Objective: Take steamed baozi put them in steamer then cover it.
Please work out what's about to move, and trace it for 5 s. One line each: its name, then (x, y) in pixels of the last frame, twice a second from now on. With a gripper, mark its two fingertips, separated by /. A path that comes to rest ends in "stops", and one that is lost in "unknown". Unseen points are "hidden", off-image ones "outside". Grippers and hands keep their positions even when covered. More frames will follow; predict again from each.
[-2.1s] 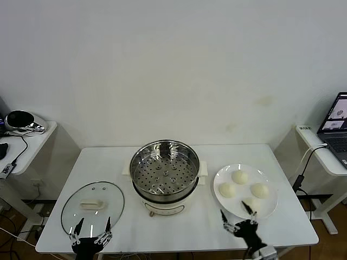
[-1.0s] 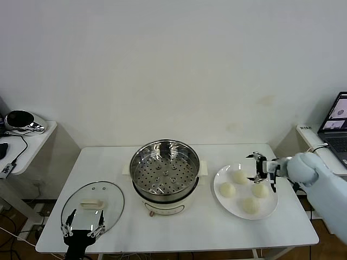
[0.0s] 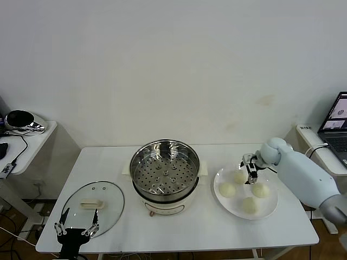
white baozi: (240, 177) (240, 176) (230, 172) (205, 163) (180, 155) (164, 152) (163, 156) stops
robot's left gripper: (68, 207)/(96, 208) (68, 206)/(96, 208) (69, 206)/(97, 208) (69, 206)/(97, 207) (65, 207)/(93, 208) (62, 206)/(90, 207) (62, 205)/(90, 206) (59, 204)/(87, 205) (58, 203)/(87, 203) (58, 204)/(87, 204) (56, 205)/(85, 206)
robot's right gripper: (240, 168)/(244, 184) (239, 171)/(242, 182) (238, 157)/(241, 168) (206, 129)/(211, 141) (166, 141)/(175, 151) (157, 151)/(170, 156) (156, 154)/(171, 158) (159, 140)/(177, 151) (210, 140)/(220, 159) (235, 166)/(242, 185) (230, 178)/(238, 196)

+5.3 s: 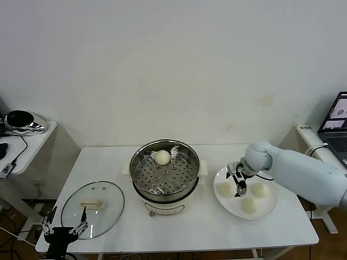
white baozi: (227, 190) (227, 190) (228, 188) (230, 171) (206, 147) (173, 157) (147, 166) (147, 169) stops
robot's left gripper: (55, 205)/(84, 205) (55, 205)/(84, 205) (55, 205)/(84, 205) (57, 203)/(86, 203) (58, 201)/(87, 201) (59, 202)/(88, 202) (60, 201)/(89, 201) (60, 200)/(88, 200) (60, 199)/(88, 200) (58, 204)/(86, 204) (57, 205)/(85, 205)
robot's right gripper: (226, 182)/(233, 200) (225, 184)/(231, 200) (227, 183)/(231, 195) (227, 159)/(230, 171) (194, 142)/(196, 156) (158, 151)/(159, 165) (148, 163)/(148, 176) (152, 154)/(154, 173) (193, 147)/(198, 167) (236, 165)/(245, 185) (251, 187)/(260, 207)

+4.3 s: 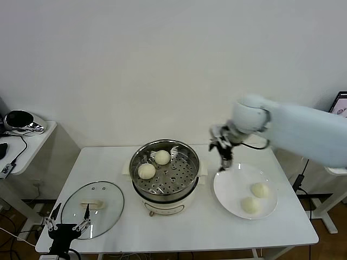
white baozi: (250, 205) (250, 205) (250, 205) (250, 205) (250, 205) (250, 194) (233, 162) (192, 153) (168, 169) (165, 179) (166, 184)
robot's left gripper: (59, 202)/(87, 203) (57, 204)/(85, 205) (55, 206)/(84, 206) (55, 205)/(84, 206) (55, 205)/(84, 205) (55, 204)/(83, 204) (56, 202)/(85, 203) (55, 202)/(84, 202) (51, 202)/(81, 202) stops
robot's right gripper: (222, 157)/(230, 177) (248, 179)/(257, 199) (252, 196)/(261, 216) (249, 197)/(258, 217) (249, 201)/(255, 215) (250, 190)/(255, 203) (229, 149)/(233, 161) (180, 146)/(188, 157) (159, 171)/(171, 178) (159, 180)/(173, 184) (156, 176)/(177, 182)

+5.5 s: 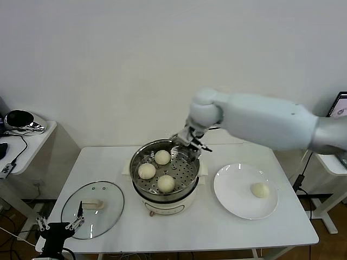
white baozi: (260, 190) (260, 190) (260, 190) (260, 190) (260, 190) (258, 183) (248, 164) (207, 145) (181, 157) (178, 165) (178, 164)
robot's right gripper: (178, 146)/(194, 161) (233, 146)/(242, 165) (259, 167)/(265, 186) (263, 180)/(268, 199) (259, 183)/(262, 198) (260, 185)/(262, 194) (246, 157)/(249, 166) (204, 141)/(206, 151) (181, 156)/(182, 166) (178, 162)/(180, 172) (179, 156)/(181, 171)

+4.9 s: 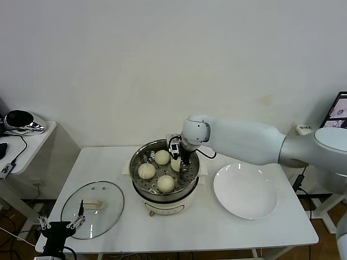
glass lid with cream handle: (93, 210) (93, 210) (93, 210) (93, 210) (93, 210) (93, 210) (93, 210) (88, 209) (83, 209) (84, 185) (101, 169)
robot's left gripper: (52, 199)/(81, 199) (50, 202)/(79, 201) (55, 203)/(84, 203) (50, 203)/(77, 208) (65, 200)/(76, 212) (81, 193)/(85, 206) (88, 184)/(91, 196) (90, 189)/(91, 193) (82, 187)/(83, 188) (60, 162)/(61, 164) (94, 143)/(95, 144)
robot's right gripper: (179, 158)/(181, 172) (180, 148)/(180, 168) (183, 133)/(171, 152) (248, 152)/(226, 160) (297, 187)/(272, 186) (305, 200)/(279, 197) (305, 205)/(280, 202) (302, 205)/(276, 203) (297, 204)/(272, 202) (291, 201)/(266, 201) (287, 201)/(262, 201)

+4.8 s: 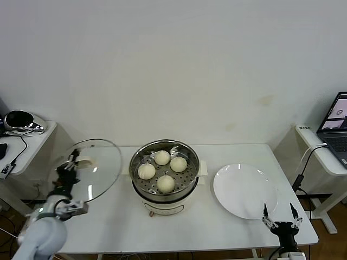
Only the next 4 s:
glass lid with cream handle: (85, 171) (125, 166) (155, 164) (164, 166) stops
robot's left gripper: (75, 148)/(76, 149) (122, 137)/(123, 138) (155, 138)/(155, 140) (163, 142)/(163, 143) (166, 143)/(166, 144) (164, 144)/(164, 146) (163, 141)/(164, 148) (153, 147)/(162, 163) (104, 182)/(129, 191)
robot's right gripper: (288, 202)/(264, 201) (284, 202)/(260, 202) (281, 202)/(257, 203) (279, 203)/(255, 204) (279, 203)/(255, 204) (279, 204)/(255, 205) (277, 204)/(254, 205) (275, 205)/(252, 206) (265, 203)/(242, 206)

